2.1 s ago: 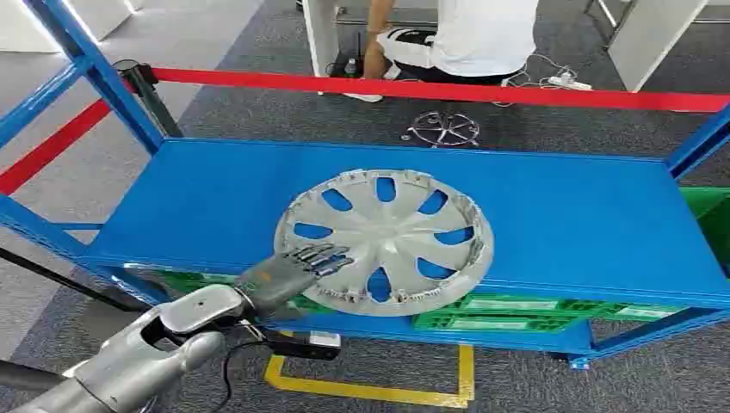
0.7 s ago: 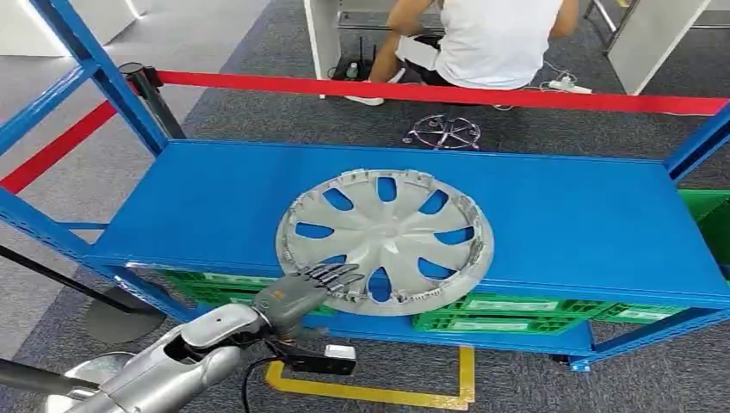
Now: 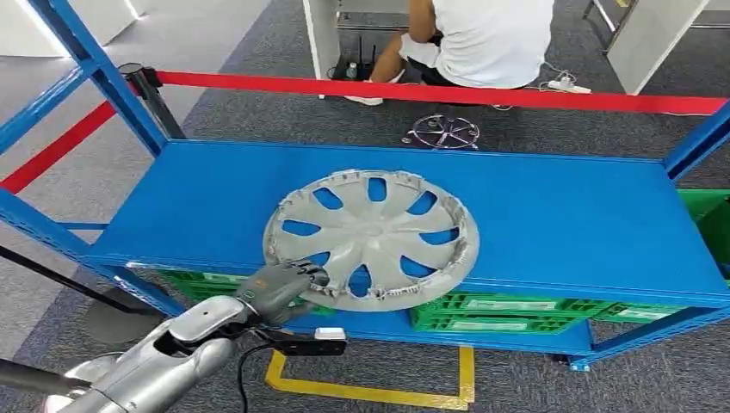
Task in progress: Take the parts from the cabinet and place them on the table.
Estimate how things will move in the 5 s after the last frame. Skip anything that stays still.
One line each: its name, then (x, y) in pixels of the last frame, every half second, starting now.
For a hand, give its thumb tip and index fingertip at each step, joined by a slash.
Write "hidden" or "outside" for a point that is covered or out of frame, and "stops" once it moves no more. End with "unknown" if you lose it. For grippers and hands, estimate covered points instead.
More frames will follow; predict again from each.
grey wheel cover: (371, 240) (361, 236) (354, 228) (355, 222) (357, 212) (357, 201) (351, 187) (346, 175) (345, 175) (342, 176) (341, 181)
left robot hand: (317, 303)/(328, 282) (312, 295)/(321, 275) (307, 285)/(316, 264) (307, 273)/(319, 254) (307, 266)/(321, 247) (305, 259)/(321, 240) (297, 251)/(313, 232) (290, 245)/(306, 225) (289, 245)/(305, 225) stops

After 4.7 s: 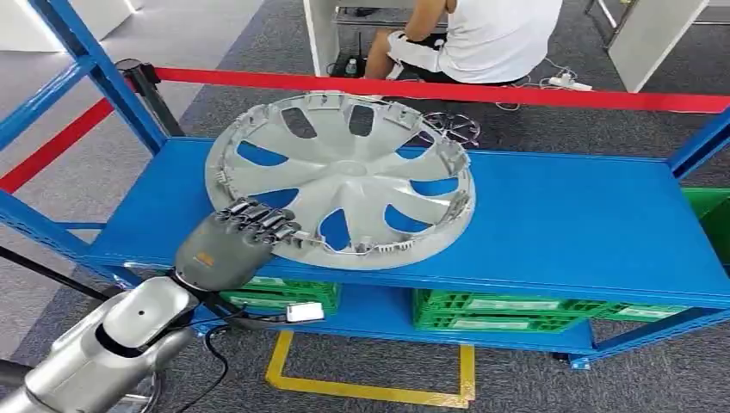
grey wheel cover: (340, 179) (342, 183) (343, 186) (342, 188) (341, 193) (338, 193) (340, 194) (264, 197) (218, 199) (189, 194) (168, 186)
left robot hand: (285, 248)/(300, 227) (286, 249)/(301, 228) (286, 250)/(301, 229) (286, 251)/(302, 230) (284, 253)/(299, 233) (283, 253)/(298, 233) (283, 254)/(298, 234) (200, 251)/(216, 230) (151, 249)/(168, 228) (127, 245)/(144, 223) (108, 240)/(125, 216)

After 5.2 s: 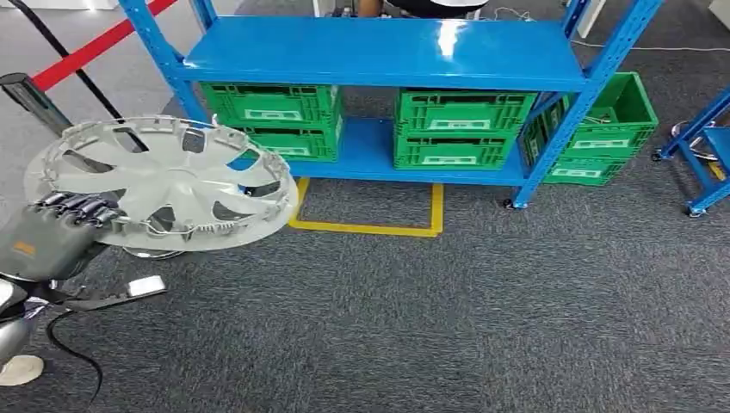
grey wheel cover: (162, 184) (165, 182) (164, 184) (161, 188) (159, 192) (159, 193) (157, 194) (153, 195) (149, 196) (144, 195) (137, 200)
left robot hand: (102, 237)/(119, 213) (104, 235)/(121, 211) (104, 237)/(121, 213) (102, 240)/(119, 217) (101, 242)/(118, 220) (100, 243)/(117, 220) (99, 243)/(116, 220) (95, 244)/(112, 221) (90, 244)/(108, 221) (86, 243)/(104, 220) (80, 246)/(98, 224)

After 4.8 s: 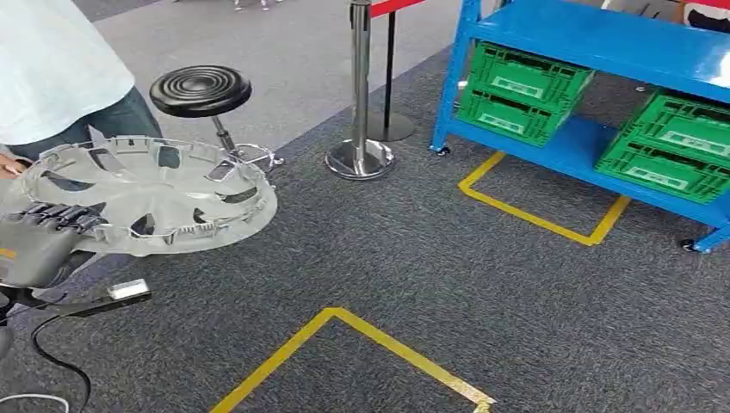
grey wheel cover: (140, 196) (133, 206) (127, 214) (123, 215) (123, 212) (123, 208) (122, 205) (125, 203) (137, 204) (158, 205) (176, 212)
left robot hand: (83, 243)/(102, 220) (76, 252)/(94, 229) (70, 258)/(87, 236) (68, 258)/(84, 236) (68, 254)/(84, 230) (66, 249)/(82, 225) (65, 245)/(81, 221) (68, 245)/(84, 221) (84, 248)/(101, 223) (101, 253)/(120, 228) (121, 264)/(138, 224)

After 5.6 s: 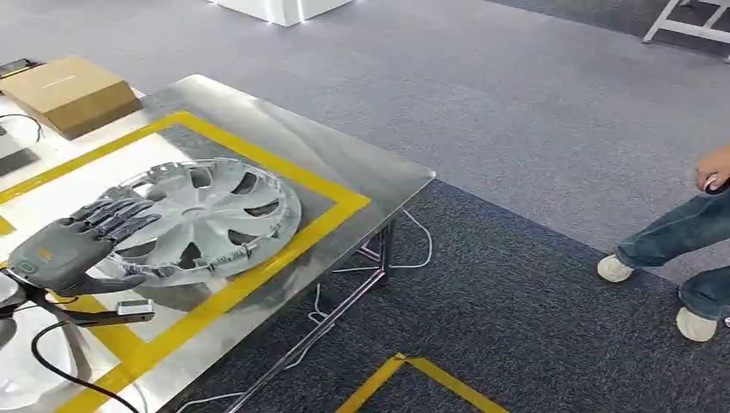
grey wheel cover: (196, 221) (205, 223) (219, 219) (272, 207) (362, 201) (414, 203) (504, 226) (554, 243) (642, 289) (684, 322) hidden
left robot hand: (146, 277)/(161, 217) (137, 274)/(144, 209) (131, 274)/(132, 207) (129, 275)/(130, 209) (130, 274)/(131, 208) (123, 274)/(117, 212) (113, 270)/(104, 211) (86, 278)/(66, 221) (83, 290)/(59, 241) (87, 302)/(62, 257) outside

